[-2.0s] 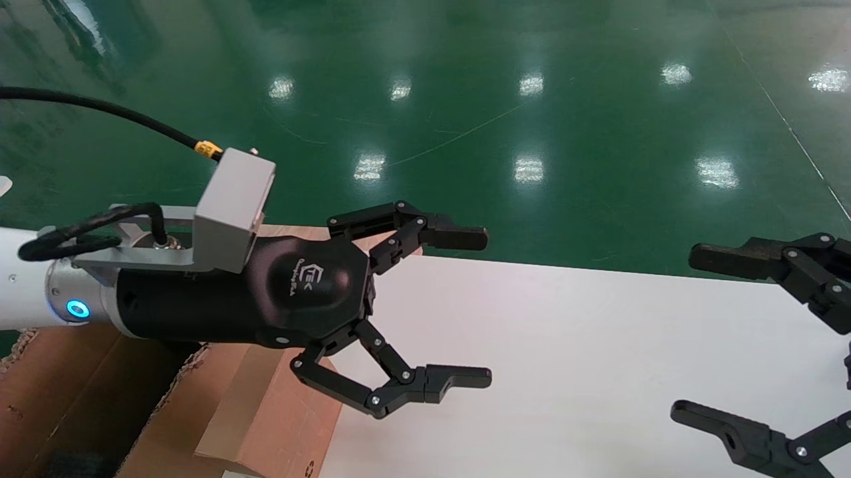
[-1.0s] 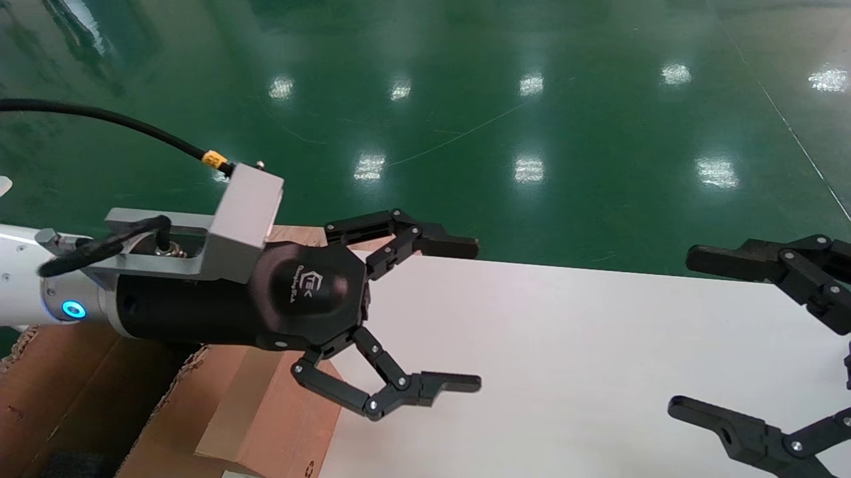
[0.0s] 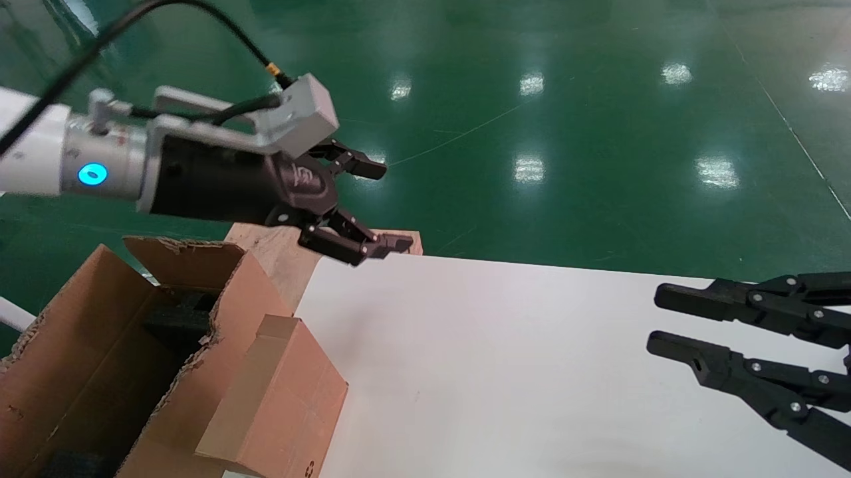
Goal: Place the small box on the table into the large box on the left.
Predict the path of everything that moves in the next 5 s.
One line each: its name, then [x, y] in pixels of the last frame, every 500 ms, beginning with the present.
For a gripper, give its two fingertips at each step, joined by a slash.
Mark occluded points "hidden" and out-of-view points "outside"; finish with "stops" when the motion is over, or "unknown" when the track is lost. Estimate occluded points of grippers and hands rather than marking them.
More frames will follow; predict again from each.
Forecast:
small cardboard box: [273, 401] [273, 401] [273, 401] [273, 401] [273, 401] [273, 401] [273, 401] [273, 401] [272, 401] [266, 399] [273, 361]
robot's left gripper: [415, 254]/[402, 191] [385, 257]/[365, 206] [354, 280]/[335, 231] [350, 290]/[330, 242] [351, 303]/[326, 257] [328, 329]/[299, 284] [305, 375]/[278, 327] [301, 394]/[274, 346] [301, 393]/[275, 346] [298, 388]/[279, 352] [302, 354]/[292, 337]
robot's right gripper: [823, 396]/[830, 338] [821, 372]/[823, 357] stops

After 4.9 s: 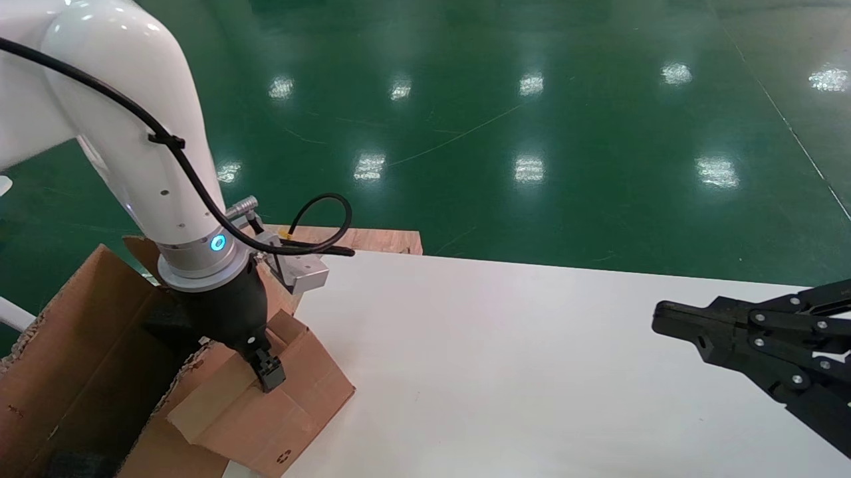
small cardboard box: [262, 394] [316, 230] [174, 139] [76, 139] [61, 235] [72, 275] [71, 326] [67, 355] [62, 362] [57, 371] [51, 378]
robot's left gripper: [298, 368]/[286, 348] [329, 215]/[319, 204] [211, 82]/[199, 71] [65, 124]/[50, 111] [80, 234]/[68, 224] [79, 263]/[67, 254] [81, 313]/[70, 304] [94, 325]/[83, 317] [95, 336]/[83, 329] [85, 343]/[73, 337] [77, 349]/[65, 344]
robot's right gripper: [822, 367]/[823, 359] [822, 376]/[825, 352] [830, 412]/[840, 325] outside outside stops

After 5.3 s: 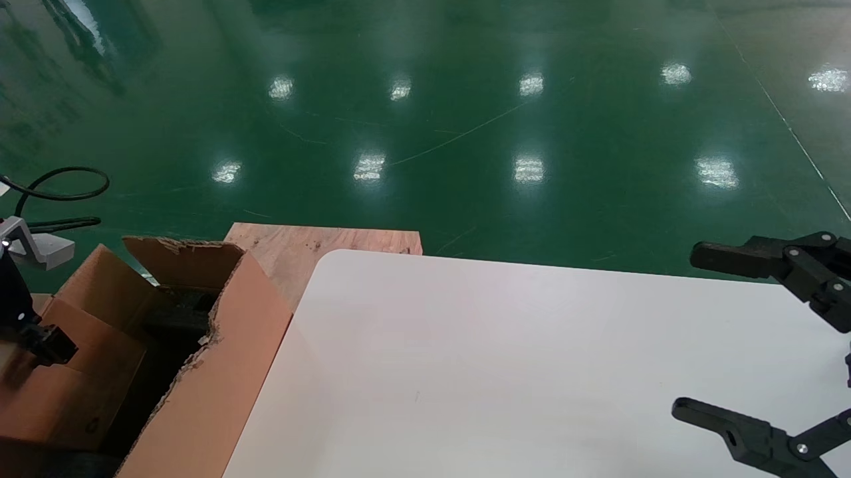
small cardboard box: [48, 377] [53, 371] [57, 366] [61, 361] [63, 359] [64, 356] [69, 361] [104, 391] [141, 409] stops
robot's left gripper: [61, 348]/[48, 344] [77, 334]/[66, 330] [103, 327]/[95, 324] [69, 339]/[60, 337] [58, 330]/[50, 327] [70, 325]/[59, 321] [74, 327]/[50, 318] [84, 327]/[39, 311] [153, 283]/[108, 262] [279, 230]/[243, 206] [339, 242]/[305, 215]

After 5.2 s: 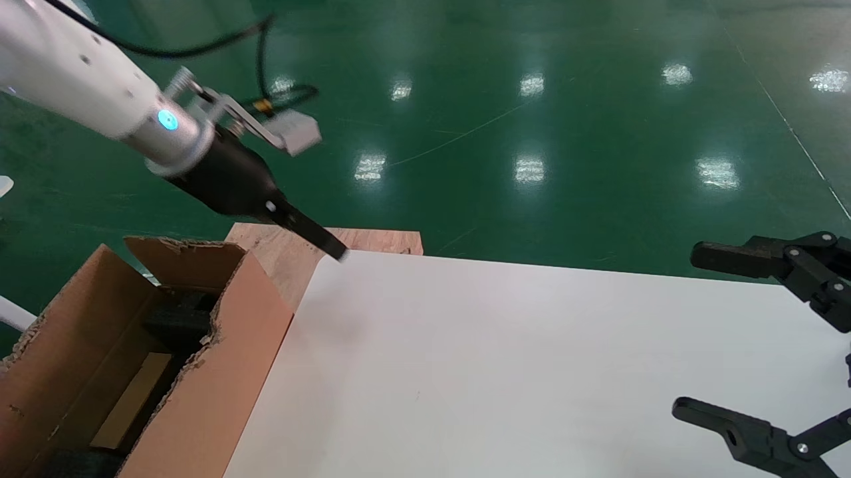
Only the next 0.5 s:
robot's left gripper: [373, 266]/[343, 238] [481, 340]/[459, 297]

